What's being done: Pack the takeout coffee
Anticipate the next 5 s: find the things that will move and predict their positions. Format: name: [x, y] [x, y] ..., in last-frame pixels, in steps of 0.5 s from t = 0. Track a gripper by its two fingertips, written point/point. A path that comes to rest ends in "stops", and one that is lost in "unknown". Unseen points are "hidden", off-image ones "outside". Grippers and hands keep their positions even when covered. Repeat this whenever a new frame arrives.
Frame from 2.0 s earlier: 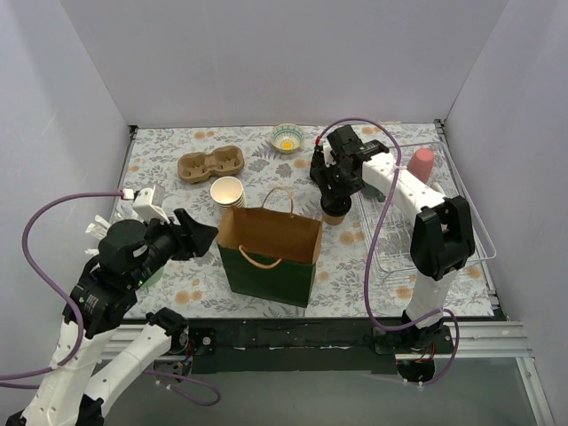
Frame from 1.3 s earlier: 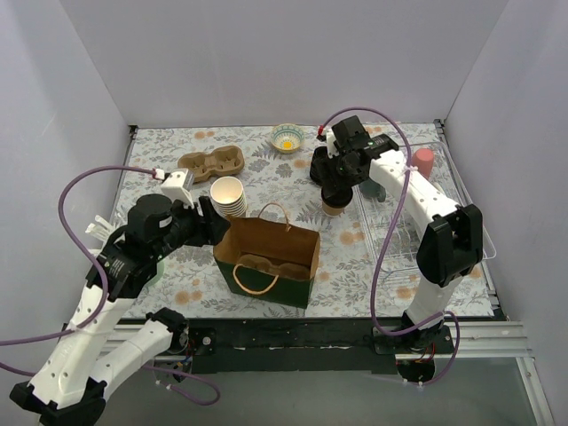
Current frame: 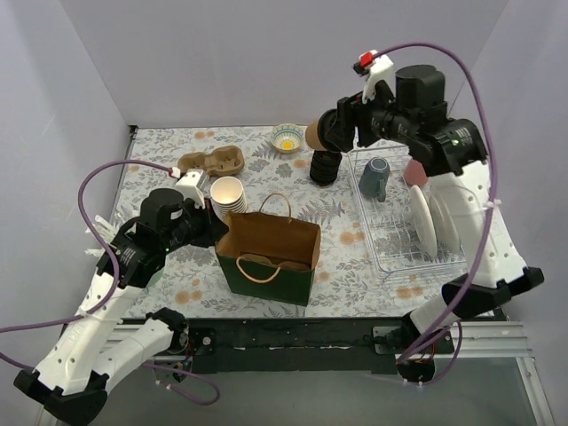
green paper bag: [268, 256] [272, 256] [274, 256] [277, 256] [283, 258] [291, 258] stops
brown coffee cup with black lid: [325, 133] [253, 177] [249, 221] hidden hidden hidden hidden hidden hidden hidden hidden
robot's left gripper: [227, 227]/[229, 227] [233, 222]/[235, 222] [234, 221]/[236, 221] [236, 228]/[237, 228] [239, 231]/[241, 232] [252, 233]/[253, 234] [243, 248]/[252, 253] [245, 255]/[253, 258] [252, 257]/[253, 258] [251, 263]/[252, 263] [251, 264]/[252, 265]
robot's right gripper: [327, 134]/[348, 122] [269, 184]/[280, 158] [260, 244]/[271, 213] [277, 264]/[286, 236] [285, 273]/[293, 245] [297, 269]/[307, 243] [307, 278]/[316, 253] [308, 280]/[318, 256] [304, 274]/[312, 249] [295, 276]/[302, 251] [299, 270]/[307, 246]

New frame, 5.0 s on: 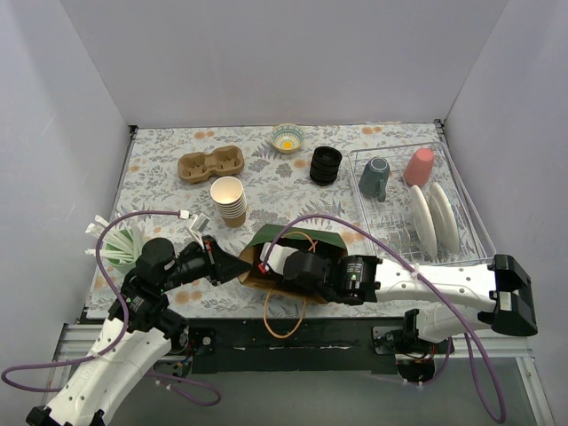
green paper bag: [294, 262] [294, 257] [294, 252] [295, 249] [295, 245] stops
robot's right gripper: [299, 270]/[307, 246] [309, 266]/[316, 241] [311, 260]/[315, 236] [311, 257]/[316, 234] [308, 251]/[312, 228] [305, 247]/[309, 225] [308, 250]/[313, 228] [309, 249]/[314, 226] [308, 245]/[314, 223] [306, 244]/[311, 220] [303, 253]/[307, 229]

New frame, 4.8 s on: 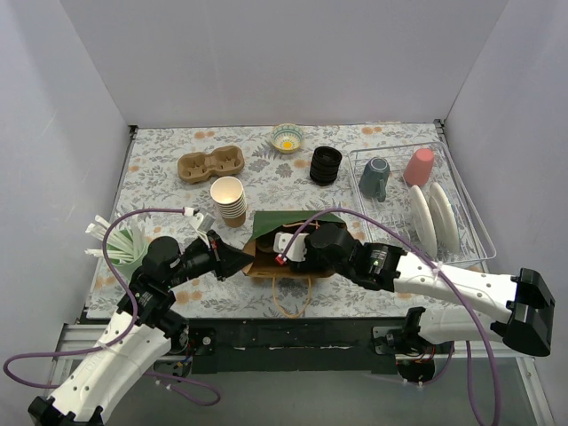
robot's right gripper: [304, 250]/[308, 226] [301, 252]/[305, 228] [300, 249]/[305, 226] [310, 251]/[315, 227] [314, 252]/[318, 229] [315, 252]/[319, 229] [316, 253]/[319, 229] [317, 253]/[320, 230] [316, 253]/[318, 231] [315, 249]/[319, 228] [314, 248]/[319, 226]

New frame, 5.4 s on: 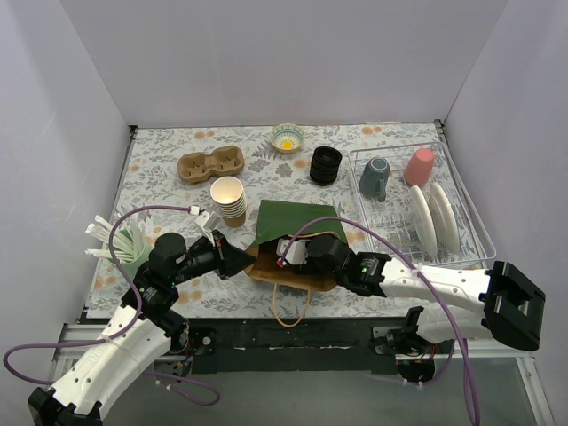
robot's right gripper: [314, 249]/[319, 226] [313, 256]/[318, 228] [309, 259]/[315, 226] [312, 256]/[317, 230] [317, 251]/[321, 238] [316, 251]/[319, 238] [310, 248]/[310, 248] [308, 249]/[308, 249] [316, 240]/[316, 240] stops

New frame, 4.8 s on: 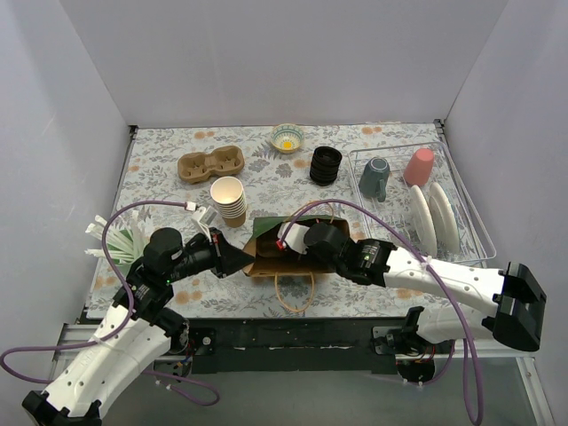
green paper bag: [296, 246] [297, 245] [298, 244] [298, 245] [299, 244] [301, 231] [299, 221] [298, 207] stops
brown cardboard cup carrier: [293, 245] hidden hidden [296, 241] [296, 241] [296, 235] [296, 225] hidden hidden hidden hidden
robot's left gripper: [254, 257]/[255, 258] [257, 254]/[258, 254] [257, 254]/[258, 255] [257, 251]/[258, 251] [255, 249]/[257, 250] [252, 239]/[260, 242] [243, 222]/[264, 226] [217, 188]/[246, 188] [161, 209]/[191, 192] [125, 237]/[143, 220] [110, 251]/[122, 232]
robot's right gripper: [318, 240]/[318, 240] [323, 246]/[323, 246] [324, 246]/[324, 246] [321, 241]/[321, 241] [317, 234]/[317, 234] [317, 222]/[317, 222] [316, 207]/[316, 207] [314, 184]/[314, 184] [314, 191]/[333, 172] [315, 217]/[337, 192] [319, 219]/[341, 196]

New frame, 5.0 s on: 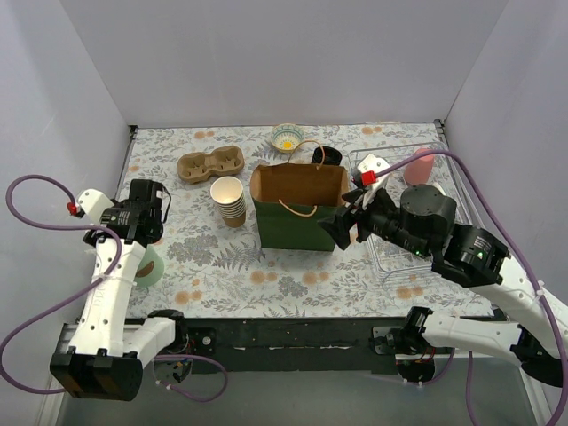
white wrapped straw: hidden hidden hidden hidden hidden hidden hidden hidden hidden [141, 154] [203, 143]
robot's left gripper: [109, 252]/[121, 233] [114, 260]/[125, 240] [113, 265]/[121, 248] [107, 239]/[121, 223] [112, 223]/[126, 209] [111, 221]/[123, 209] [115, 222]/[123, 212] [109, 210]/[110, 208] [81, 168]/[82, 166] [140, 100]/[142, 99] [191, 114]/[191, 113]
robot's right gripper: [319, 220]/[342, 196] [328, 225]/[351, 202] [332, 232]/[356, 209] [331, 231]/[355, 207] [330, 230]/[353, 206] [334, 228]/[359, 204] [334, 227]/[359, 202] [336, 225]/[362, 201] [336, 216]/[363, 190] [348, 205]/[379, 183] [354, 205]/[385, 185]

